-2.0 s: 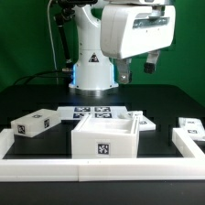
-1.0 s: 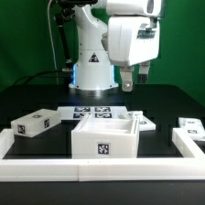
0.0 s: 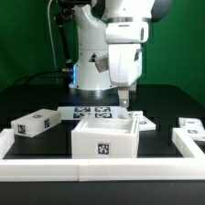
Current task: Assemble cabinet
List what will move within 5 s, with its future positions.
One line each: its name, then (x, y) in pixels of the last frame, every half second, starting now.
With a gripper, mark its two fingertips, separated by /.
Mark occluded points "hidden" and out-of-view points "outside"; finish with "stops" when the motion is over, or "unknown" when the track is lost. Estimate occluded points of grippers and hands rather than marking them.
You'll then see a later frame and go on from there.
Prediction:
white cabinet body: (105, 138) (105, 138) (105, 138) (105, 138) (103, 136) (112, 138) (133, 142) (141, 143) (155, 144) stops
gripper: (125, 106)/(130, 99) (123, 122)/(129, 113) (123, 131)/(128, 120) (124, 128)/(127, 123) (125, 126)/(125, 125) (125, 126)/(126, 125) (140, 129)/(140, 128) (145, 129)/(145, 128) (161, 131)/(161, 130) (162, 131)/(159, 127) (159, 117)/(157, 108)

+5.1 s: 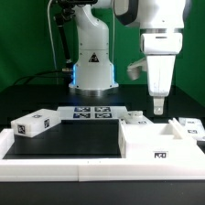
white cabinet door with handle: (193, 129) (193, 129) (193, 129) (193, 129) (193, 129) (192, 129) (188, 126) (176, 120) (165, 117) (155, 114) (156, 113)
gripper: (160, 113)/(160, 104) (177, 114)/(179, 105) (183, 115)/(184, 107) (190, 126)/(190, 116) (194, 131)/(194, 120) (193, 127)/(193, 124) (191, 126)/(191, 125) (174, 110)/(173, 110) (163, 112)/(163, 111) (155, 112)/(155, 111) (156, 110)/(156, 109)

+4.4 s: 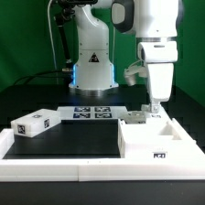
white cabinet door with handle: (155, 114) (156, 113) (157, 112) (157, 113) (157, 113) (158, 116) (160, 119) (161, 122) (163, 126) (165, 129) (167, 133)
gripper: (156, 112)/(156, 111) (156, 111)/(155, 110) (157, 110)/(157, 109) (158, 110)/(157, 109) (157, 111)/(157, 110) (158, 113)/(158, 112) (161, 119)/(160, 118) (161, 120)/(161, 119) (164, 125)/(163, 124) (165, 129)/(165, 127) (167, 130)/(166, 129)

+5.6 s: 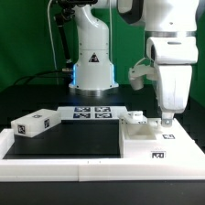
gripper: (167, 126)/(163, 117) (165, 112)/(165, 102) (155, 101)/(152, 92) (155, 100)/(148, 92) (150, 97)/(138, 92) (148, 97)/(135, 93) (145, 109)/(132, 103) (145, 118)/(132, 110) (143, 119)/(133, 112) (138, 119)/(135, 117) (137, 118)/(136, 117)

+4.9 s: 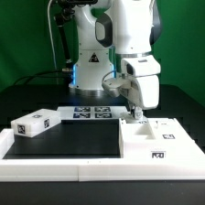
white cabinet door with handle: (138, 120) (134, 113) (131, 111) (128, 108) (129, 109) (129, 112) (131, 111) (130, 113) (129, 114) (131, 117) (132, 121)
gripper: (137, 118)/(136, 117) (133, 110)/(132, 109) (129, 107)/(129, 106) (126, 103)/(126, 102) (128, 104)/(128, 103) (128, 108)/(128, 107) (130, 108)/(129, 107) (129, 110)/(129, 109) (127, 111)/(126, 110) (128, 113)/(128, 112) (130, 118)/(130, 117)

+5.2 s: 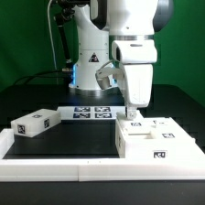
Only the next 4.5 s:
white cabinet door with handle: (133, 122) (136, 126) (141, 132) stops
gripper: (130, 118)/(130, 117) (134, 122)/(134, 121) (139, 129)/(138, 128) (138, 129)/(137, 127) (133, 121)/(128, 113) (125, 102)/(135, 101) (125, 106)/(134, 105) (127, 104)/(141, 104) (132, 102)/(149, 103) (132, 102)/(152, 103)

